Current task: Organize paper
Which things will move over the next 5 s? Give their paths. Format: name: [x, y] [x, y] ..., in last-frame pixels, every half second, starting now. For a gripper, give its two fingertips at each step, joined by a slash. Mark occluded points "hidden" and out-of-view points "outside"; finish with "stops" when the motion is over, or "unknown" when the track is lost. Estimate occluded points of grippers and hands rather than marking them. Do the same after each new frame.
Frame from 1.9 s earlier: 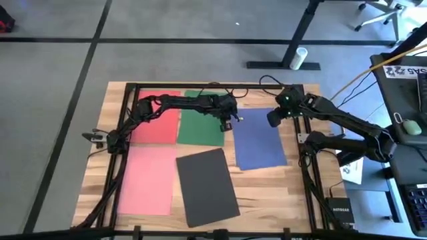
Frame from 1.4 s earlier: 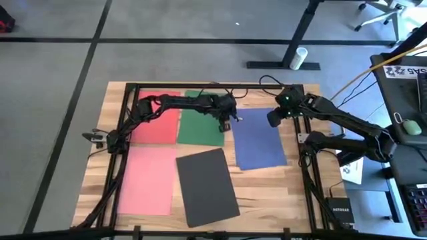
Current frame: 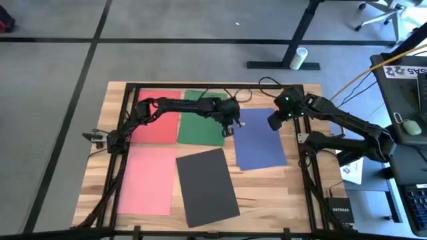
left gripper: [233, 123]/[233, 115] [232, 141]/[233, 136] [225, 151]/[226, 149] [215, 155]/[216, 153] [211, 155]/[212, 153] [211, 155]/[212, 153] [211, 155]/[212, 153] [211, 155]/[212, 153] [211, 156]/[212, 154] [203, 175]/[205, 173] [192, 179]/[194, 177]
right gripper: [278, 117]/[278, 113] [272, 140]/[272, 137] [261, 162]/[261, 159] [251, 173]/[250, 170] [246, 173]/[244, 170] [244, 172]/[242, 169] stops

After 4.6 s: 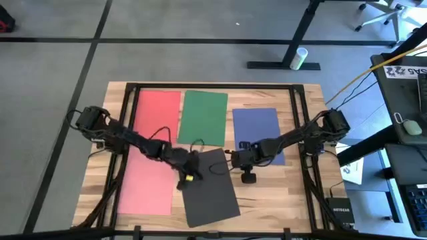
left gripper: [201, 179]/[203, 177] [190, 179]/[191, 176] [179, 178]/[180, 175] [181, 175]/[182, 173] [182, 173]/[184, 170] [184, 170]/[185, 167] [184, 170]/[186, 167] [185, 169]/[186, 166] [182, 168]/[183, 165] [183, 164]/[184, 162] [180, 164]/[180, 162]
right gripper: [242, 167]/[240, 164] [243, 170]/[241, 168] [244, 174]/[242, 171] [244, 174]/[242, 171] [244, 174]/[242, 171] [244, 174]/[242, 171] [244, 174]/[242, 171] [244, 174]/[242, 171] [247, 173]/[245, 171] [248, 171]/[247, 168] [252, 164]/[252, 162]

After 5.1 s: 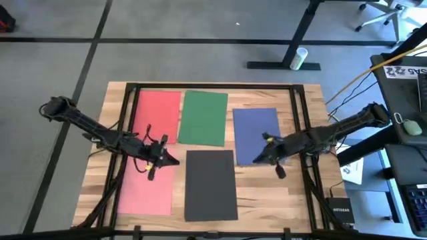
left gripper: [179, 164]/[179, 162] [173, 156]/[174, 154] [160, 159]/[161, 157] [155, 163]/[156, 161] [159, 156]/[160, 154] [165, 144]/[165, 142] [170, 138]/[170, 136] [168, 138]/[168, 136] [166, 138]/[166, 136] stops
right gripper: [254, 163]/[253, 161] [268, 145]/[268, 143] [269, 143]/[268, 141] [266, 147]/[266, 145] [266, 143]/[265, 141] [263, 135]/[263, 133] [259, 135]/[259, 133] [261, 131]/[261, 129] [263, 128]/[263, 126] stops

